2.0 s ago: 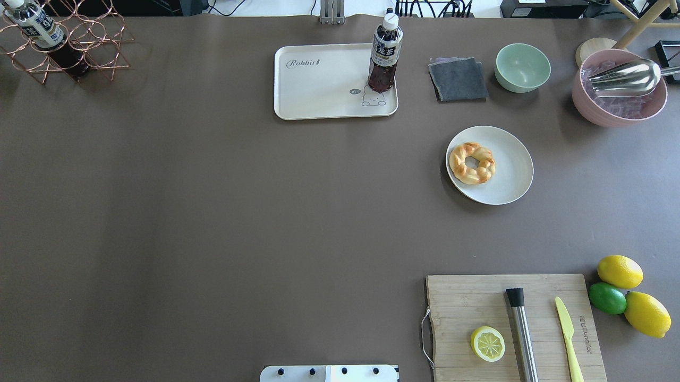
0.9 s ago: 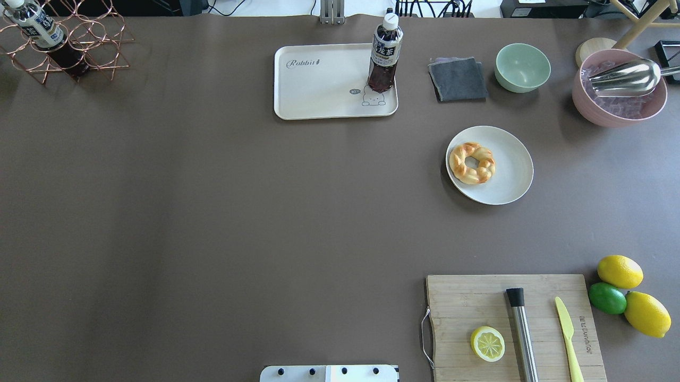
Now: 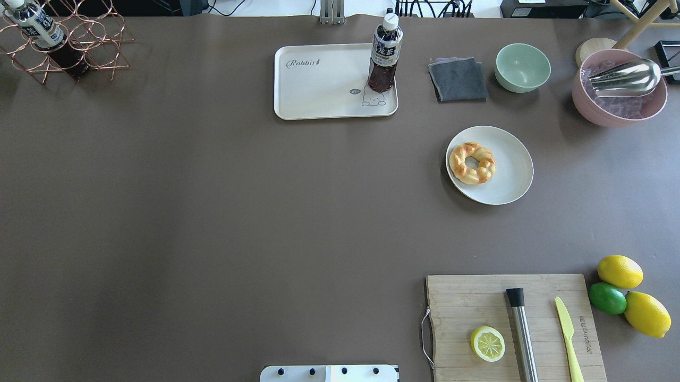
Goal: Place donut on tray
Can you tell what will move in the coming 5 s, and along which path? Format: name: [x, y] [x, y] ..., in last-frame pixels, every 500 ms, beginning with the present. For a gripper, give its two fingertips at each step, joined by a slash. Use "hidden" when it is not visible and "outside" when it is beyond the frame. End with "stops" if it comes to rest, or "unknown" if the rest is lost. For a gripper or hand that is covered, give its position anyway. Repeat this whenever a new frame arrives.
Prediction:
white round plate: [490, 164] [490, 164] [490, 164] [490, 164] [492, 167] [467, 155] [411, 153] [343, 159] [275, 165] [225, 160] [181, 150]
golden twisted donut: [473, 163] [473, 163] [473, 163] [473, 163] [476, 165] [451, 155] [396, 153] [329, 157] [262, 162] [213, 156] [172, 145]
robot's left gripper: outside outside outside outside outside outside outside outside outside [1, 94]/[37, 86] [24, 112]/[60, 106]
robot's right gripper: outside [589, 135]/[626, 133] [513, 161]/[549, 163] [512, 168]/[543, 170] [526, 172]/[534, 174] [515, 166]/[516, 166] [466, 142]/[467, 143] [382, 146]/[384, 147] [301, 177]/[303, 178] [235, 198]/[237, 198] [202, 184]/[204, 185]

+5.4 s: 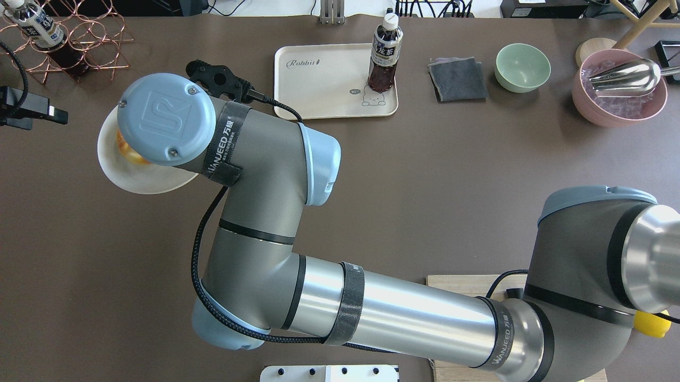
white round plate: [151, 143] [146, 142] [125, 152] [119, 153] [115, 153] [116, 150] [118, 145] [123, 151] [139, 134] [198, 85] [255, 54]
golden twisted donut: [143, 138] [139, 137] [118, 147] [113, 148] [108, 148] [110, 144] [111, 140] [117, 144] [133, 128] [188, 84] [241, 57]
robot's left gripper: [23, 122]/[58, 117] [42, 130]/[67, 127] [44, 131]/[69, 128] [50, 134]/[72, 132] [56, 137]/[75, 136] [65, 140]/[75, 139] [71, 140]/[72, 140] [73, 142]/[74, 142] [93, 128]/[94, 128] [140, 87]/[141, 86] [216, 72]/[217, 71]
robot's right gripper: [207, 157]/[209, 158] [206, 152]/[207, 153] [184, 164]/[186, 164] [175, 165]/[177, 166] [174, 164]/[176, 165] [174, 160]/[176, 160] [175, 155]/[177, 156] [176, 152]/[196, 160] [181, 129]/[233, 146] [300, 104]/[350, 111] [438, 89]/[483, 88]

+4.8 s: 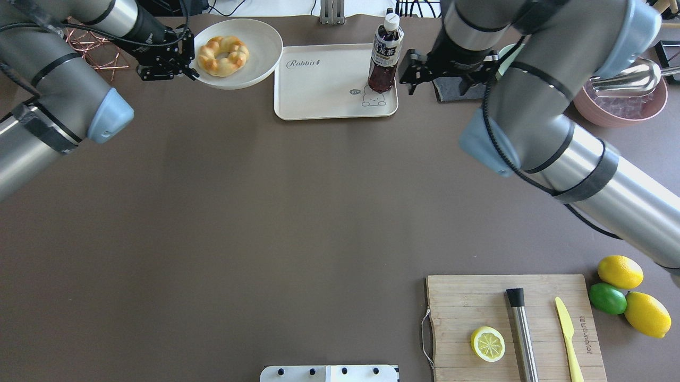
white round plate: [237, 53] [288, 55] [307, 72] [313, 80] stops
golden twisted donut: [223, 56] [273, 57] [294, 75] [303, 84] stops
robot's left gripper: [190, 73]/[191, 72] [250, 75]/[250, 74] [271, 91]/[272, 90] [267, 100]/[283, 92] [183, 114]/[218, 102] [65, 108]/[104, 104] outside outside outside outside outside
robot's right gripper: [387, 94]/[434, 96] [533, 97]/[575, 93] [631, 117]/[670, 105] [653, 127]/outside [657, 132]/outside [663, 136]/outside [679, 139]/outside outside outside stops

